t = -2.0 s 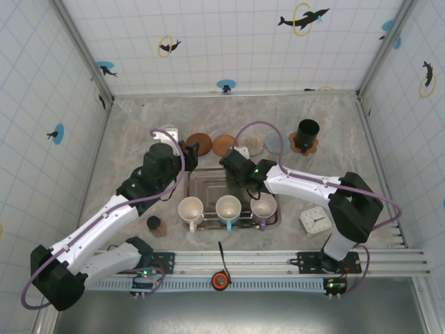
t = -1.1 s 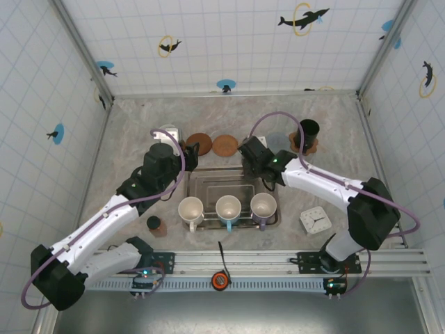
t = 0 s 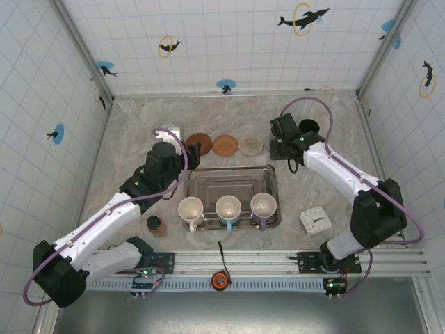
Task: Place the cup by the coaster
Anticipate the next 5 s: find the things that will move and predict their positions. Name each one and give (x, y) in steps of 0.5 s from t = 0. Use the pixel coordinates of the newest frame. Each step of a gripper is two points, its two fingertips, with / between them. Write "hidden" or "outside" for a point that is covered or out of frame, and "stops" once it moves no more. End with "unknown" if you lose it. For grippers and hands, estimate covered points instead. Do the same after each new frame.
robot's right gripper: (279, 149)/(282, 149) (279, 145)/(282, 144) (280, 141)/(283, 141) stops

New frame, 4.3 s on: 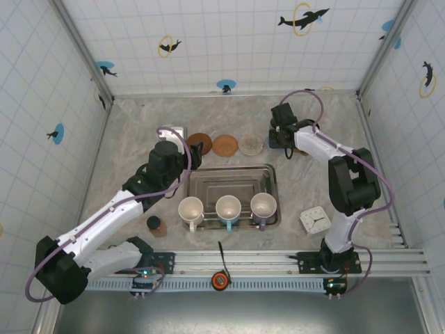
robot's left gripper: (187, 143)/(201, 143) (186, 143)/(201, 143) (186, 143)/(201, 143) (185, 142)/(200, 143) (183, 141)/(198, 142) (182, 141)/(197, 142) (183, 147)/(198, 146) (180, 165)/(195, 164) (175, 184)/(189, 184) (177, 203)/(190, 204) (178, 215)/(190, 216)
robot's right gripper: (278, 140)/(281, 140) (278, 141)/(281, 141) (278, 141)/(281, 141) (278, 141)/(282, 141) (277, 137)/(287, 138) (277, 127)/(290, 129) (283, 141)/(294, 145) (294, 143)/(305, 148) (291, 144)/(301, 149) stops

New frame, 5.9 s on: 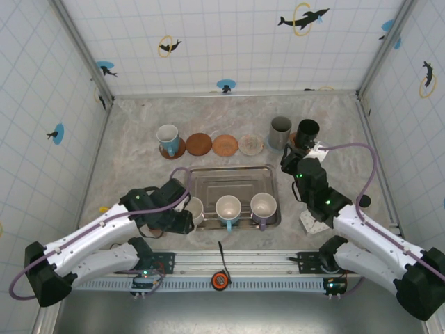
white mug: (191, 212) (191, 212) (192, 211) (192, 210) (193, 209) (195, 206) (198, 199) (202, 189) (203, 172) (197, 148) (201, 133)
robot's left gripper: (180, 226)/(192, 228) (184, 226)/(196, 228) (186, 224)/(195, 226) (187, 224)/(193, 225) (189, 223)/(192, 224) (189, 219)/(192, 219) (191, 213)/(194, 213) (197, 203)/(200, 204) (198, 188)/(201, 188) (194, 166)/(197, 166) (201, 148)/(203, 148)
robot's right gripper: (287, 145)/(298, 150) (288, 145)/(299, 150) (288, 145)/(299, 150) (288, 145)/(299, 150) (289, 144)/(299, 150) (290, 144)/(300, 149) (291, 145)/(302, 150) (293, 145)/(303, 150) (299, 146)/(309, 152) (301, 146)/(311, 152) (303, 147)/(312, 153)

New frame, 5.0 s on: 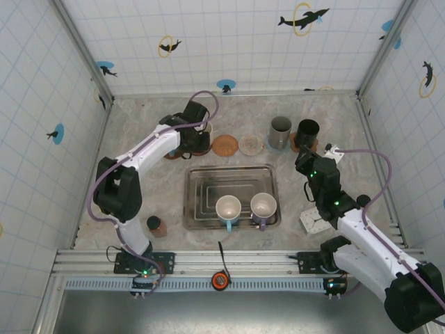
robot's left gripper: (201, 148)/(203, 148) (193, 145)/(196, 144) (193, 148)/(196, 148) (193, 150)/(196, 150) (194, 149)/(196, 149) (194, 148)/(196, 148) (192, 146)/(198, 146) (190, 142)/(198, 141) (194, 133)/(203, 133) (185, 133)/(195, 133) (181, 143)/(190, 143)
robot's right gripper: (303, 147)/(312, 153) (302, 149)/(311, 155) (301, 150)/(310, 156) (300, 149)/(310, 155) (300, 150)/(310, 156) (300, 150)/(309, 156) (301, 150)/(310, 156) (299, 151)/(309, 157) (296, 153)/(305, 159) (292, 146)/(302, 152) (279, 156)/(293, 158)

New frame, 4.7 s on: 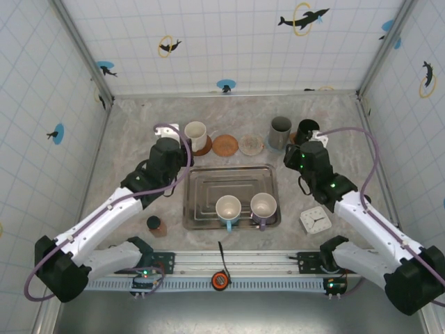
purple mug: (264, 209) (264, 209) (264, 209) (264, 209) (264, 209) (264, 209) (264, 209) (264, 209) (264, 207) (268, 204) (273, 198)
robot's right gripper: (288, 146)/(300, 150) (277, 169)/(291, 169) (263, 191)/(277, 189) (258, 204)/(273, 202) (257, 216)/(271, 215) (257, 224)/(271, 223) (256, 222)/(269, 222) (258, 221)/(268, 221) (262, 221)/(266, 221) (270, 219)/(273, 219) (273, 212)/(277, 212)

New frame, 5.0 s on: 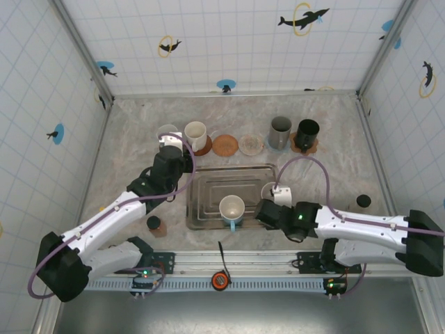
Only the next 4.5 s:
purple mug: (273, 198) (271, 186) (261, 176) (255, 163) (250, 149) (246, 138) (248, 138) stops
robot's right gripper: (273, 212)/(276, 212) (272, 201)/(275, 201) (263, 188)/(267, 187) (255, 175)/(259, 175) (247, 159)/(251, 159) (246, 147)/(250, 147) (250, 148)/(253, 148) stops

